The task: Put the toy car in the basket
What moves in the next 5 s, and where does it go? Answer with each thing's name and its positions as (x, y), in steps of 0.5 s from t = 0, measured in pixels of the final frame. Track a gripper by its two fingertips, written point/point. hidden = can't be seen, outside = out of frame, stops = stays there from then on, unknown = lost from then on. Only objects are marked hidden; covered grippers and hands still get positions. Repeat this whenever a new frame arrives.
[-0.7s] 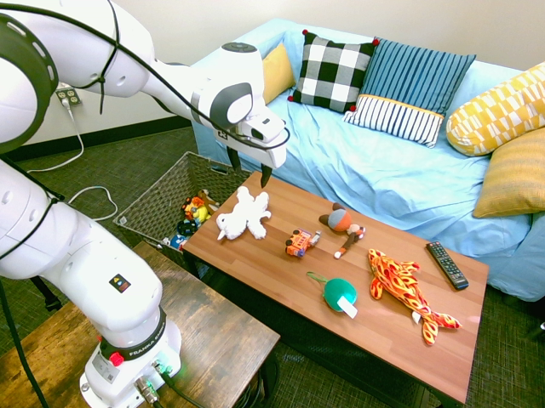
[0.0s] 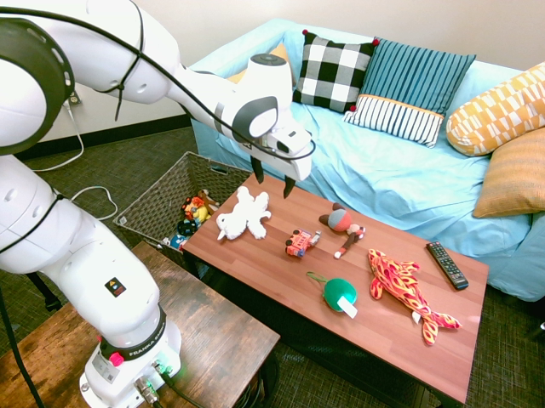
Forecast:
orange toy car: (301, 242) (301, 242) (301, 242) (301, 242) (300, 242) (298, 242) (297, 239) (291, 218) (251, 176) (194, 180) hidden
gripper: (279, 191)/(257, 179) (308, 210)/(285, 198) (309, 232)/(286, 220) (310, 238)/(288, 228) (309, 246)/(287, 236) (306, 246)/(286, 237) (304, 245)/(290, 238) (304, 227)/(289, 220) (260, 170)/(243, 169) (200, 169)/(185, 170) (186, 186)/(172, 187)

